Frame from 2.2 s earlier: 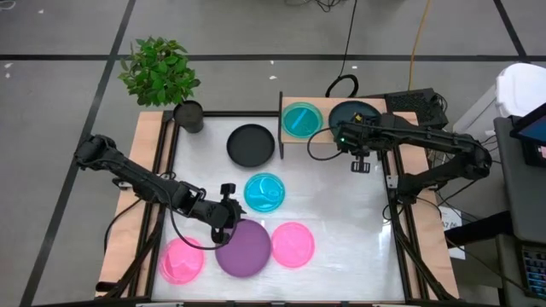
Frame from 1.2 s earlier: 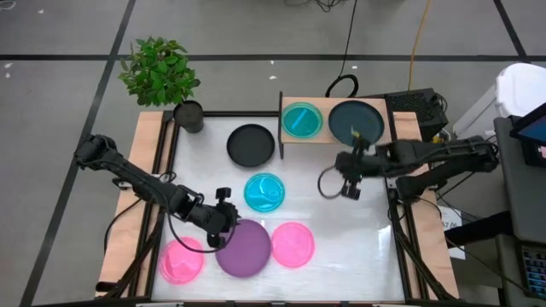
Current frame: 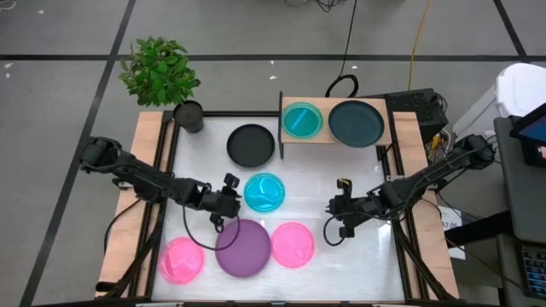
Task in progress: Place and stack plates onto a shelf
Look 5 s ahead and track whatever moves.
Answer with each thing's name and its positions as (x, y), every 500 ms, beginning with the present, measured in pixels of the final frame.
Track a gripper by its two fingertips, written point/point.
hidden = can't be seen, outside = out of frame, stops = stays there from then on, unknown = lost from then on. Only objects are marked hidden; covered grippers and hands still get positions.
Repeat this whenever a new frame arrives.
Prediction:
translucent blue plate: (264, 192) (265, 192) (267, 190) (272, 185) (282, 183) (299, 163) (305, 126) (307, 121) (304, 113) (303, 111) (303, 116)
robot's left gripper: (241, 197)/(239, 201) (247, 197)/(245, 201) (248, 199)/(247, 200) (255, 199)/(255, 199) (265, 195)/(265, 195) (281, 174)/(281, 175) (290, 144)/(290, 144) (297, 137)/(297, 137) (293, 130)/(293, 130) (292, 128)/(292, 128) (292, 125)/(292, 129)

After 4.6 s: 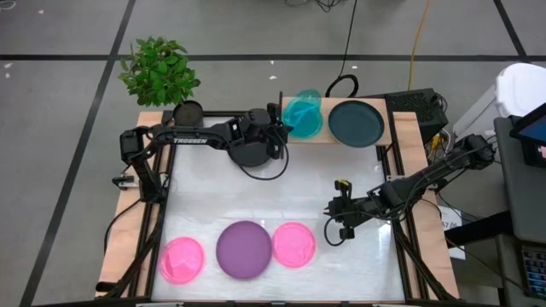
large purple plate: (244, 250) (244, 250) (244, 250) (244, 250) (244, 250) (244, 250) (244, 250) (244, 250) (245, 248) (250, 238) (256, 225)
robot's left gripper: (292, 128)/(292, 128) (292, 125)/(292, 129) (292, 132)/(292, 137) (268, 174)/(267, 179) (247, 216)/(245, 220) (222, 245)/(218, 249) (218, 252)/(214, 256) (219, 256)/(215, 258) (221, 254)/(217, 255) (229, 247)/(229, 247) (235, 230)/(235, 230)
robot's right gripper: (324, 212)/(324, 210) (324, 212)/(324, 210) (323, 213)/(323, 211) (320, 214)/(320, 211) (320, 216)/(320, 213) (320, 216)/(320, 213) (320, 216)/(320, 213) (320, 216)/(320, 213) (320, 216)/(320, 213) (310, 225)/(310, 223) (285, 240)/(282, 231)

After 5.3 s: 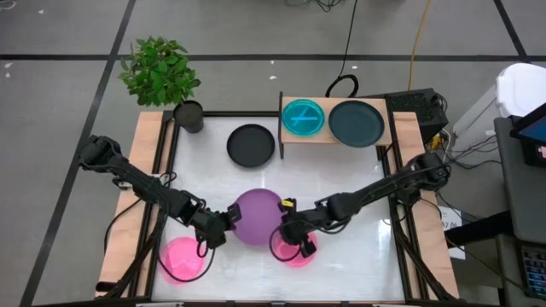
large purple plate: (259, 217) (261, 219) (266, 206) (298, 186) (319, 156) (340, 127) (353, 115) (355, 117) (355, 120) stops
robot's left gripper: (235, 228)/(234, 228) (236, 228)/(235, 229) (249, 223)/(243, 229) (260, 218)/(257, 233) (261, 193)/(262, 209) (259, 187)/(261, 203) (256, 188)/(259, 203) (256, 188)/(259, 203) (256, 188)/(259, 203) (258, 199)/(259, 215) (263, 229)/(258, 244)
robot's right gripper: (281, 237)/(278, 229) (280, 234)/(280, 234) (280, 229)/(280, 229) (307, 212)/(307, 212) (327, 176)/(327, 176) (341, 144)/(341, 144) (348, 135)/(348, 135) (349, 138)/(349, 138) (349, 140)/(350, 139) (349, 141)/(350, 137) (344, 148)/(346, 140)

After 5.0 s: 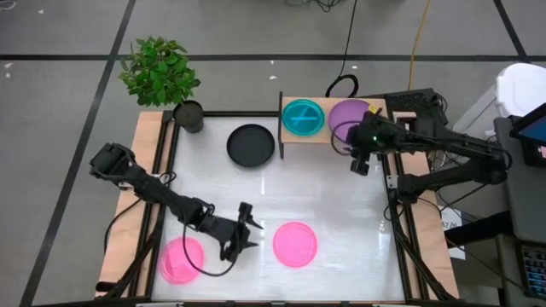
translucent pink plate: (295, 245) (295, 245) (296, 244) (297, 238) (299, 228) (303, 199) (308, 157) (310, 123) (309, 110) (305, 106) (304, 106)
robot's left gripper: (263, 229)/(258, 244) (268, 243)/(261, 254) (277, 248)/(272, 253) (274, 245)/(273, 246) (277, 238)/(277, 238) (283, 211)/(283, 211) (290, 170)/(290, 170) (297, 139)/(297, 139) (298, 126)/(298, 126) (298, 127)/(298, 127) (295, 123)/(295, 123)
robot's right gripper: (344, 148)/(346, 140) (332, 178)/(333, 170) (332, 189)/(334, 181) stops

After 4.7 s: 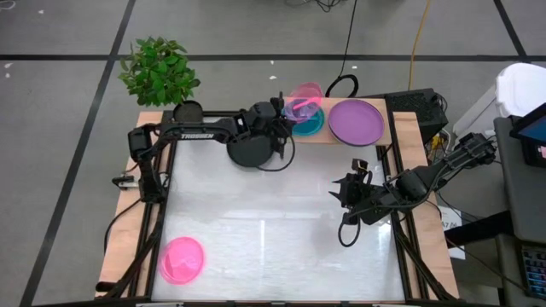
translucent pink plate: (303, 103) (304, 108) (304, 112) (304, 115) stops
translucent pink plate: (182, 260) (182, 260) (182, 260) (182, 260) (182, 260) (182, 260) (182, 260) (183, 261) (192, 260) (225, 233) (257, 206)
robot's left gripper: (295, 123)/(295, 123) (295, 123)/(295, 124) (295, 126)/(295, 132) (279, 146)/(279, 152) (240, 199)/(238, 206) (208, 231)/(205, 236) (202, 242)/(199, 247) (198, 241)/(195, 246) (199, 245)/(199, 245) (221, 221)/(220, 221) (254, 180)/(254, 180)
robot's right gripper: (330, 191)/(331, 183) (330, 191)/(331, 183) (330, 191)/(331, 183) (328, 195)/(329, 186) (324, 201)/(325, 193) (321, 215)/(321, 206) (319, 224)/(319, 215) (320, 225)/(319, 216) (319, 225)/(319, 216) (306, 226)/(305, 217) (292, 203)/(294, 195)

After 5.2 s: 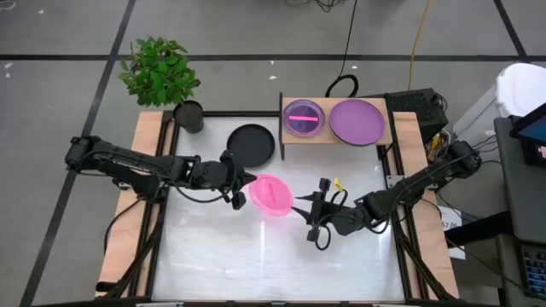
translucent pink plate: (270, 195) (276, 188) (281, 186) (282, 183) (289, 161) (301, 112) (302, 106) (303, 100) (303, 111) (303, 118) (303, 118)
robot's left gripper: (256, 177)/(256, 177) (261, 173)/(261, 173) (262, 174)/(262, 174) (262, 177)/(263, 181) (249, 153)/(257, 167) (244, 151)/(250, 166) (246, 154)/(251, 168) (247, 157)/(252, 171) (249, 160)/(253, 174) (246, 165)/(248, 178) (247, 166)/(248, 176)
robot's right gripper: (292, 206)/(294, 198) (293, 192)/(297, 185) (298, 181)/(298, 180) (298, 181)/(298, 180) (306, 161)/(306, 161) (322, 107)/(322, 106) (321, 95)/(321, 95) (318, 102)/(319, 101) (319, 101)/(322, 100) (318, 109)/(323, 103) (308, 171)/(309, 163)

